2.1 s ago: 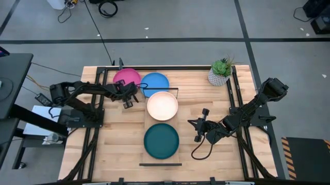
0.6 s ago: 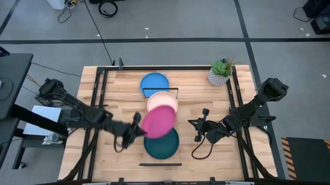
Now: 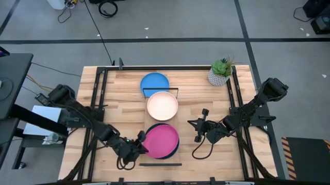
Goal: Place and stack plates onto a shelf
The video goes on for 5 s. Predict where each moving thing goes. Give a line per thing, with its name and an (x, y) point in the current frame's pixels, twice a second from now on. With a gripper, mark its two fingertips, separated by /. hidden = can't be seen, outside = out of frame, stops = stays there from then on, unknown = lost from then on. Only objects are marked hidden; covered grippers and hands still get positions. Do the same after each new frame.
blue plate: (155, 85) (155, 85) (155, 85) (155, 85) (155, 85) (155, 85) (155, 85) (154, 85) (150, 84) (148, 83) (151, 85)
robot's left gripper: (148, 152)/(148, 152) (150, 152)/(148, 155) (145, 139)/(145, 141) (137, 116)/(138, 116) (135, 95)/(136, 96) (136, 86)/(137, 86) (138, 85)/(143, 86) (139, 86)/(142, 87) (137, 88)/(139, 89) (137, 89)/(137, 89) (135, 86)/(135, 86)

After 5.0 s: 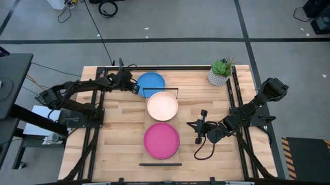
blue plate: (151, 85) (151, 85) (151, 85) (151, 85) (151, 85) (151, 85) (151, 85) (151, 85) (146, 83) (141, 81) (136, 78)
robot's left gripper: (135, 86)/(135, 86) (133, 88)/(133, 88) (130, 86)/(130, 86) (129, 79)/(129, 79) (130, 86)/(131, 87) (139, 93)/(139, 97) (140, 91)/(140, 97) (140, 92)/(140, 96) (139, 95)/(139, 95) (136, 96)/(136, 96) (132, 95)/(132, 95)

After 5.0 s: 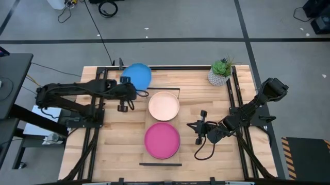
blue plate: (136, 78) (157, 97) (164, 127) (169, 141) (163, 138) stops
robot's left gripper: (132, 95)/(132, 95) (147, 113)/(147, 113) (151, 140)/(151, 141) (155, 154)/(155, 154) (152, 152)/(152, 153) (146, 147)/(145, 152) (141, 136)/(140, 137) (130, 132)/(130, 133) (125, 124)/(125, 125) (124, 120)/(124, 121) (123, 124)/(123, 124)
robot's right gripper: (187, 124)/(187, 124) (187, 124)/(187, 124) (187, 124)/(187, 124) (187, 124)/(187, 124) (187, 124)/(187, 124) (187, 124)/(187, 124) (192, 126)/(192, 126) (196, 118)/(196, 118) (198, 111)/(198, 111) (200, 95)/(200, 95) (200, 95)/(200, 95)

